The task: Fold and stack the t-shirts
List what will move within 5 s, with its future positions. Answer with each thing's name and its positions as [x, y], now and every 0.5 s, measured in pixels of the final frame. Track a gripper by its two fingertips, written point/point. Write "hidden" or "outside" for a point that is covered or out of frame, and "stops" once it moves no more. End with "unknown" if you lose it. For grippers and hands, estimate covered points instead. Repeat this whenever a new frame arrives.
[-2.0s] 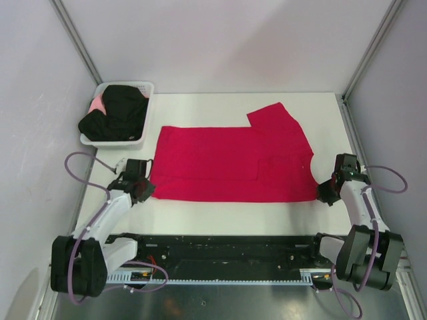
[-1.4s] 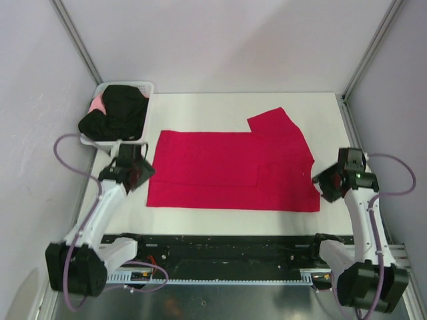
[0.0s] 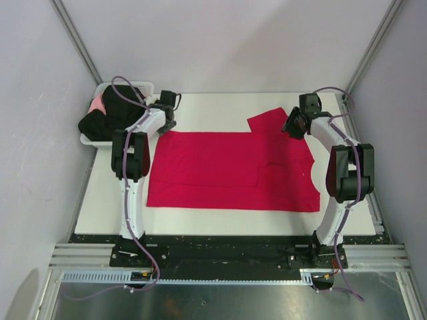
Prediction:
red t-shirt: [240, 167] [240, 167] [240, 167] [240, 167] [240, 167] [239, 166] [239, 163] [238, 159] [235, 166] [232, 171] [232, 173]
robot's left gripper: [161, 133]/[167, 129] [163, 132]/[165, 130] [163, 131]/[163, 131] [162, 132]/[162, 132] [162, 132]/[162, 132] [162, 132]/[162, 132] [161, 129]/[161, 129] [161, 123]/[161, 123] [158, 134]/[158, 134] [154, 152]/[154, 152] [152, 149]/[152, 149]
robot's right gripper: [283, 131]/[289, 135] [282, 132]/[288, 135] [281, 117]/[287, 120] [283, 106]/[291, 109] [279, 111]/[287, 113] [280, 112]/[281, 112] [283, 109]/[283, 109] [291, 94]/[291, 94] [297, 119]/[297, 119] [301, 154]/[301, 154] [307, 147]/[307, 147]

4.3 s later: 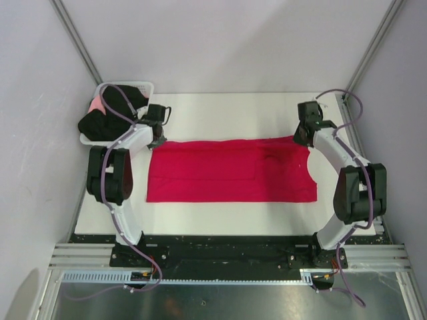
robot's left gripper: [154, 146]/[154, 146] [153, 151]/[153, 151] [151, 155]/[151, 155] [153, 163]/[153, 163] [151, 160]/[151, 160] [151, 168]/[151, 168] [149, 166]/[149, 166] [148, 173]/[148, 173] [144, 171]/[150, 167] [152, 174]/[154, 173] [151, 176]/[153, 175]
robot's right gripper: [301, 143]/[301, 143] [302, 151]/[302, 151] [305, 152]/[305, 152] [303, 166]/[303, 166] [308, 159]/[308, 159] [304, 176]/[304, 176] [304, 172]/[304, 172] [303, 179]/[303, 179] [296, 179]/[302, 183] [280, 165]/[286, 167] [268, 161]/[278, 163]

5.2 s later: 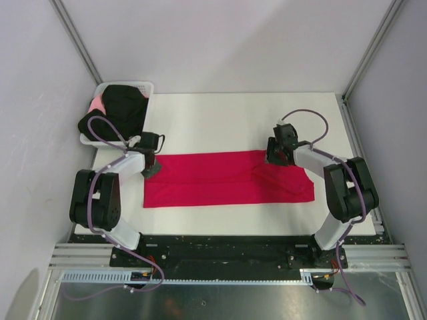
red t-shirt: [230, 178] [230, 178] [230, 178] [230, 178] [229, 178] [228, 178] [228, 177] [228, 168] [229, 155] [232, 153] [241, 156]
robot's left gripper: [151, 175]/[153, 174] [150, 171]/[152, 169] [152, 169]/[154, 167] [155, 169]/[157, 167] [157, 167]/[160, 166] [158, 166]/[161, 165] [159, 166]/[162, 164] [164, 166]/[167, 164] [186, 178]/[190, 178] [204, 191]/[207, 191] [218, 198]/[221, 199]
robot's right gripper: [267, 161]/[275, 163] [268, 167]/[268, 167] [259, 185]/[262, 185] [268, 171]/[276, 173] [279, 188]/[286, 191] [288, 194]/[294, 199] [295, 198]/[301, 204] [297, 164]/[299, 168] [285, 113]/[292, 118] [292, 111]/[302, 116] [290, 133]/[300, 140]

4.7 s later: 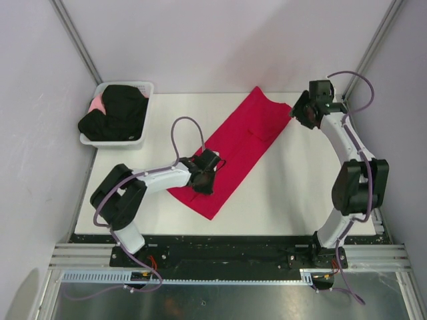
red t-shirt: [233, 153] [245, 158] [249, 162] [252, 163] [252, 163] [252, 163] [252, 163] [252, 168] [255, 163] [258, 154] [258, 148]
robot's left gripper: [207, 193]/[210, 194] [239, 206]/[242, 208] [242, 208]/[247, 210] [209, 206]/[214, 207] [202, 207]/[208, 208] [201, 207]/[208, 208] [200, 212]/[205, 213] [207, 217]/[207, 217] [216, 211]/[216, 211] [237, 162]/[237, 162] [236, 150]/[236, 150]
robot's right gripper: [292, 116]/[302, 122] [290, 145]/[301, 152] [277, 193]/[287, 198] [264, 227]/[270, 230] [258, 228]/[264, 231] [258, 229]/[261, 231] [261, 230]/[261, 230] [265, 232]/[265, 232] [268, 218]/[268, 218] [277, 177]/[277, 177] [279, 158]/[279, 158]

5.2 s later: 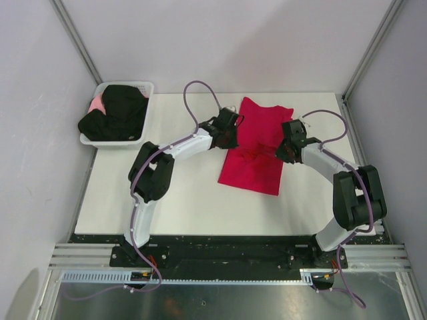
robot's left gripper: [235, 146]/[235, 146] [236, 144]/[236, 144] [224, 141]/[238, 141] [232, 144]/[232, 144] [220, 177]/[220, 177] [220, 174]/[220, 174] [218, 171]/[218, 171] [216, 171]/[220, 171] stops
robot's right gripper: [279, 157]/[279, 157] [281, 158]/[281, 158] [280, 152]/[286, 155] [263, 151]/[267, 152] [256, 150]/[263, 152] [255, 142]/[263, 144] [250, 144]/[259, 146] [257, 138]/[271, 140] [273, 184]/[281, 187] [272, 187]/[277, 189] [274, 191]/[279, 194]

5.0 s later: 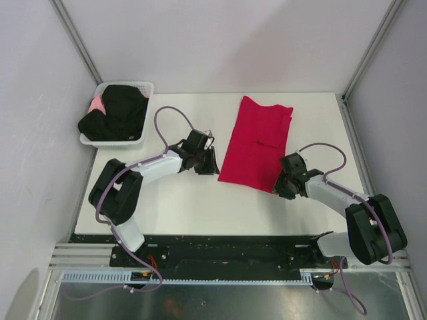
red t-shirt: [258, 146] [258, 147] [259, 149] [260, 149] [259, 151] [249, 172] [249, 165] [248, 155] [247, 147] stops
robot's left gripper: [214, 173]/[218, 172] [214, 175]/[218, 174] [218, 181]/[224, 181] [222, 185]/[227, 185] [224, 187]/[224, 187] [215, 213]/[215, 213] [215, 193]/[215, 193] [224, 133]/[224, 133] [221, 132]/[221, 132] [214, 120]/[222, 117] [225, 125]/[225, 125]
robot's right gripper: [274, 191]/[279, 194] [275, 190]/[276, 191] [280, 194]/[280, 194] [280, 194]/[280, 194] [280, 196]/[280, 196] [278, 214]/[278, 214] [281, 197]/[281, 197] [277, 141]/[277, 141] [269, 132]/[269, 132] [269, 117]/[273, 120] [260, 123]/[260, 123]

